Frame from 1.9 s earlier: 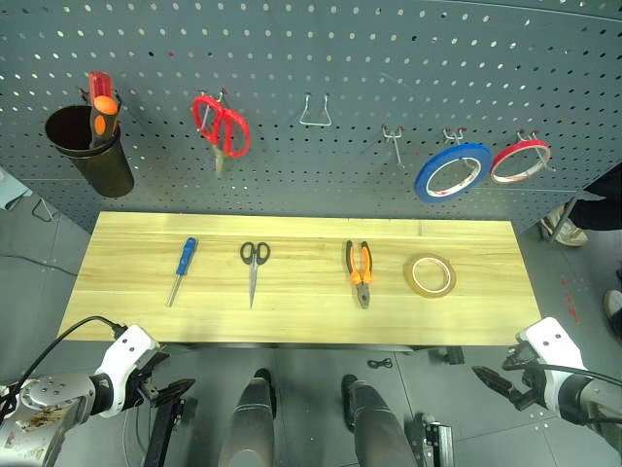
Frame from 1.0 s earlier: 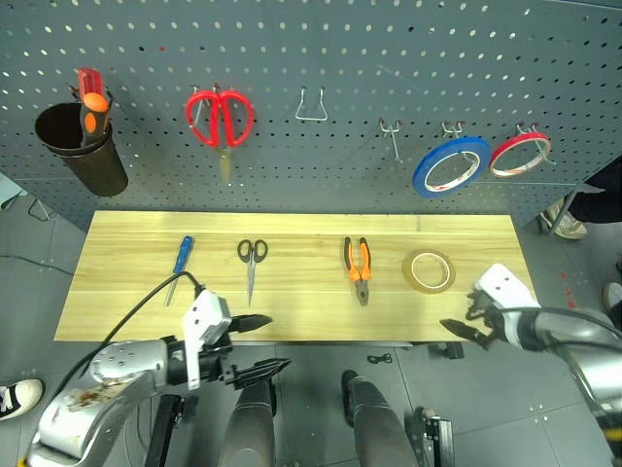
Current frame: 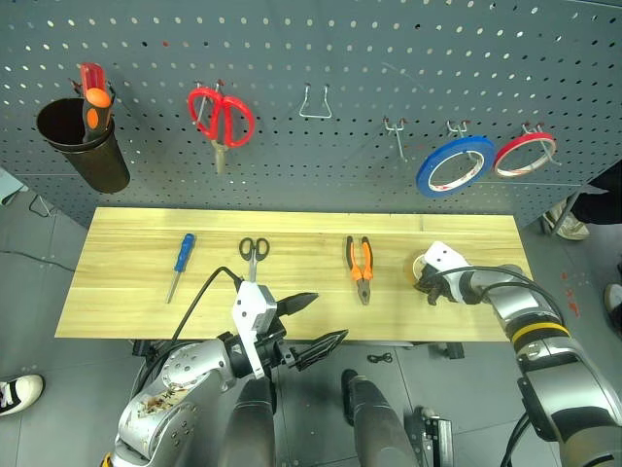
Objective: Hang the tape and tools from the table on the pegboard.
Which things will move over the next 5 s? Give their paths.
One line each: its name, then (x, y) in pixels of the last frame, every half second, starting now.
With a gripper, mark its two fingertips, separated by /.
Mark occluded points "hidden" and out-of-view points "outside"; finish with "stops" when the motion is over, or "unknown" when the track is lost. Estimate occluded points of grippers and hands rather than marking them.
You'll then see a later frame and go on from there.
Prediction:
yellow tape roll: (431, 270) (429, 265) (413, 185) (399, 164) (392, 161) (396, 159) (393, 158) (393, 158) hidden hidden (419, 162)
orange-handled pliers: (361, 270) (361, 270) (361, 270) (361, 270) (358, 268) (361, 268) (358, 267) (357, 269) (321, 131) (326, 51) (339, 36)
black-handled scissors: (254, 263) (254, 263) (255, 264) (255, 265) (252, 262) (254, 259) (252, 259) (253, 259) (257, 258) (261, 256) (265, 256)
blue screwdriver: (182, 264) (182, 264) (183, 263) (184, 263) (181, 263) (182, 260) (180, 259) (181, 259) hidden (191, 252) (193, 251)
left gripper: (320, 295)/(349, 332) (309, 285)/(337, 310) (290, 229)/(310, 237) (284, 205)/(300, 207) (264, 258)/(285, 273) (240, 289)/(262, 312) (232, 290)/(256, 313) (229, 282)/(255, 305) (227, 220)/(250, 234) (216, 157)/(231, 160) (215, 142)/(228, 142)
right gripper: (415, 286)/(426, 275) (418, 287)/(426, 281) (397, 214)/(405, 210) (380, 202)/(393, 185) (363, 270)/(389, 240) (347, 269)/(376, 252) (342, 263)/(367, 255) (346, 265)/(362, 259) (299, 141)/(335, 133) (296, 46)/(335, 42) (309, 36)/(355, 21)

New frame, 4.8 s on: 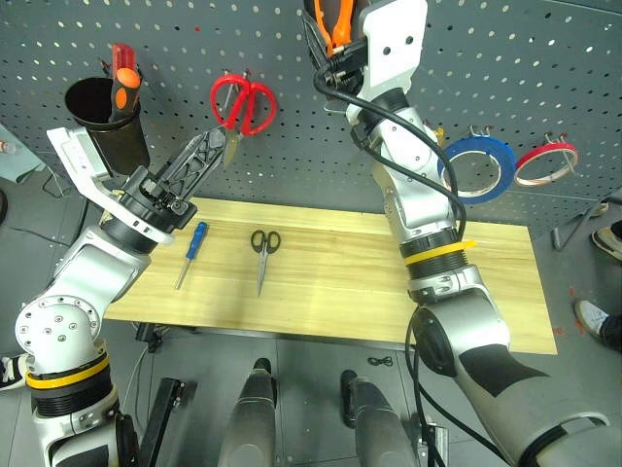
yellow tape roll: (419, 161) (420, 163) (415, 167) (396, 168) (381, 165) (381, 166) (380, 168) (386, 169) stops
orange-handled pliers: (335, 21) (346, 58) (349, 86) (332, 96) (312, 97) (311, 98) (313, 100) (320, 101) stops
black-handled scissors: (264, 256) (266, 255) (266, 258) (259, 264) (250, 267) (251, 266) (248, 243) (232, 181) (224, 143) (228, 147) (228, 134)
blue screwdriver: (192, 251) (194, 250) (195, 252) (190, 260) (180, 267) (180, 267) (180, 268) (180, 269) hidden hidden hidden
left gripper: (214, 131)/(225, 129) (216, 159)/(232, 160) (222, 200)/(246, 206) (230, 250)/(266, 257) (234, 275)/(270, 277) (241, 282)/(260, 283) (240, 262)/(247, 261) (223, 214)/(231, 214) (215, 185)/(225, 186) (216, 197)/(234, 198) (192, 226)/(240, 226)
right gripper: (302, 14)/(346, 6) (319, 71)/(369, 44) (334, 148)/(381, 111) (335, 242)/(363, 205) (323, 288)/(341, 249) (322, 288)/(341, 248) (323, 275)/(343, 235) (319, 246)/(343, 203) (315, 221)/(342, 175) (316, 219)/(344, 173) (303, 226)/(330, 180)

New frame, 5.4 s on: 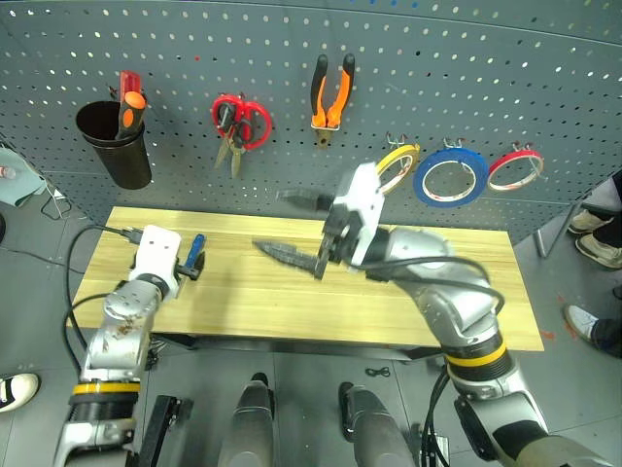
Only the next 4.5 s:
yellow tape roll: (394, 171) (387, 168) (390, 164) (390, 162) hidden hidden hidden hidden (405, 163) (404, 164)
orange-handled pliers: (330, 100) (323, 97) (322, 91) (327, 88) (342, 88) stops
black-handled scissors: (232, 131) (228, 132) (227, 129) (229, 126) (240, 122) (244, 121) (246, 122) (245, 122) (243, 122) (240, 122)
blue screwdriver: (190, 263) (187, 264) (191, 262) (171, 204) (115, 78) (90, 36) (95, 43) (101, 64) (103, 82) (104, 86)
left gripper: (163, 251)/(203, 253) (169, 258)/(202, 260) (182, 264)/(199, 266) (166, 211)/(178, 214) (111, 84)/(126, 83) (86, 28)/(99, 21) (71, 33)/(110, 26) (56, 47)/(115, 39) (63, 91)/(126, 97) (154, 211)/(194, 238)
right gripper: (253, 243)/(277, 195) (242, 276)/(262, 231) (257, 268)/(279, 225) (276, 206)/(305, 168) (284, 128)/(320, 95) (288, 131)/(325, 97) (291, 136)/(329, 101) (298, 145)/(334, 109) (323, 178)/(354, 139) (370, 264)/(396, 229)

